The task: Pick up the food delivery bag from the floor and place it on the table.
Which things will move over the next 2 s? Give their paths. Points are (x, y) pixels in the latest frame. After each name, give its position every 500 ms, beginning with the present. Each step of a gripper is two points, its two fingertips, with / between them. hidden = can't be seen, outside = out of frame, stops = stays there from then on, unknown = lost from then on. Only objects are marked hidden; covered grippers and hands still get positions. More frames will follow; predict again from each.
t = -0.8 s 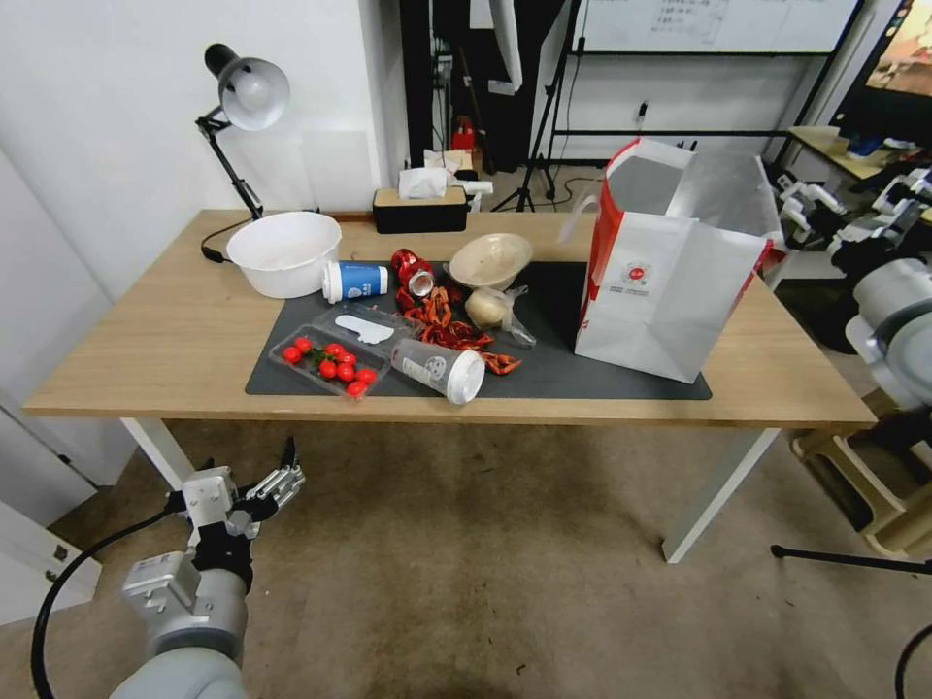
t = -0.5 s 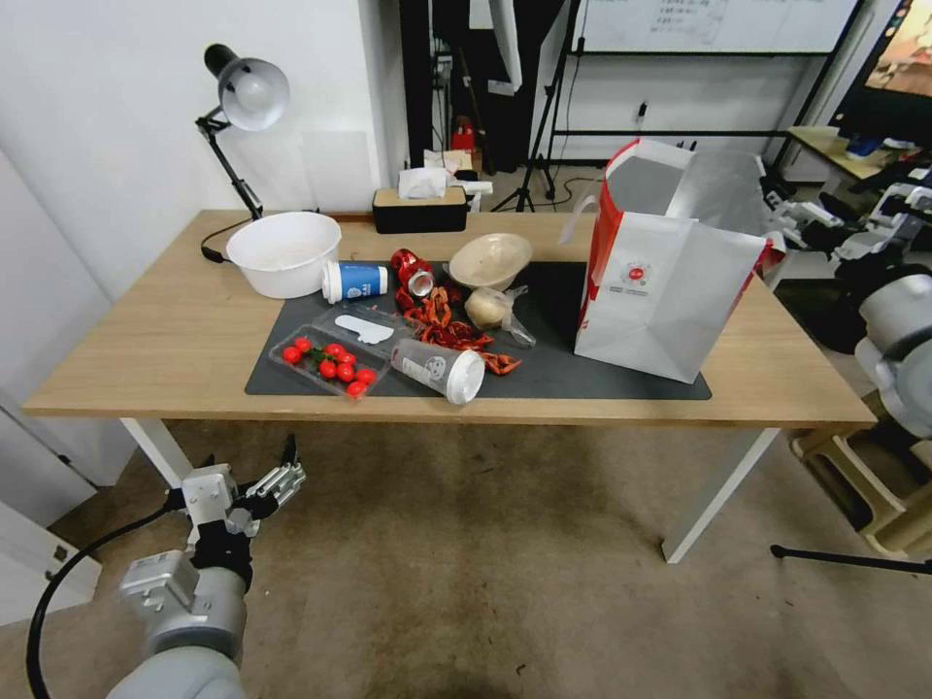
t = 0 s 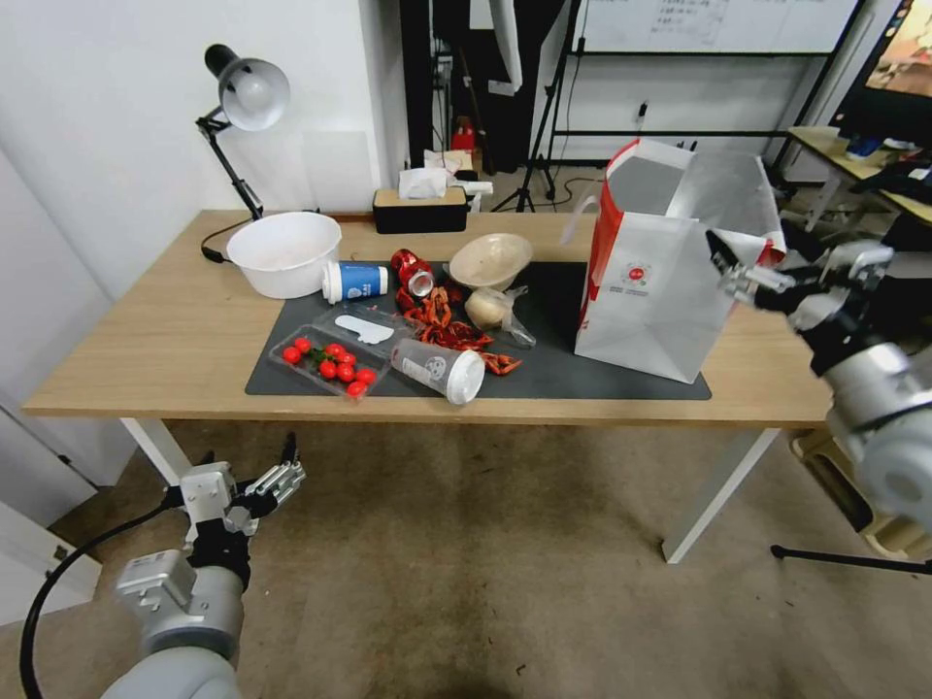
robot's left gripper: (216, 452)/(294, 433) (216, 453)/(294, 435) (225, 461)/(301, 445) stops
robot's right gripper: (785, 222)/(712, 232) (763, 320)/(691, 333) (745, 413)/(678, 417) (739, 434)/(674, 435) (739, 433)/(674, 433)

